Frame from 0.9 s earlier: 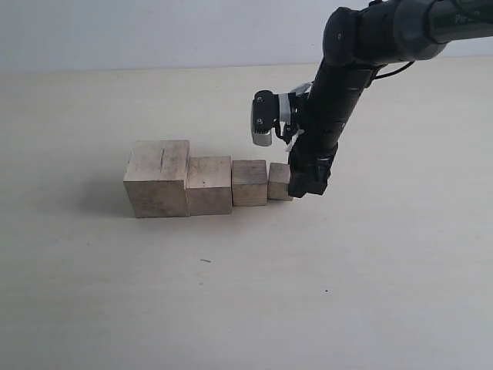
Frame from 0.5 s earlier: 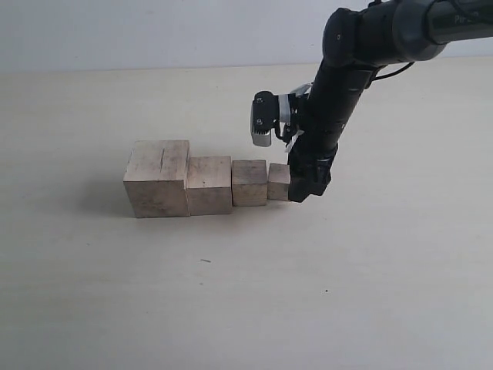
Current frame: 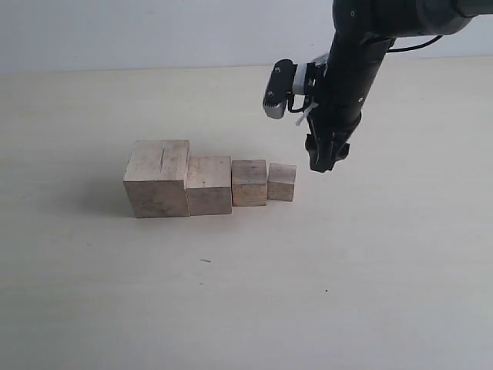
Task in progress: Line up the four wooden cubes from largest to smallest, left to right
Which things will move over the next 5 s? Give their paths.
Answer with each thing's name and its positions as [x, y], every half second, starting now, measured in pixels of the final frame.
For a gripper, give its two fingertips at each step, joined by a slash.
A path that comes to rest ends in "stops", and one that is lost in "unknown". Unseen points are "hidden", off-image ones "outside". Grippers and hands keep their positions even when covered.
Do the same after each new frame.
robot's right gripper: [316, 171]/[323, 140] [307, 177]/[317, 149] [295, 180]/[308, 154] [314, 150]/[333, 132] [294, 144]/[294, 144] [345, 81]/[346, 81] [381, 70]/[381, 70] [403, 36]/[404, 36] outside stops

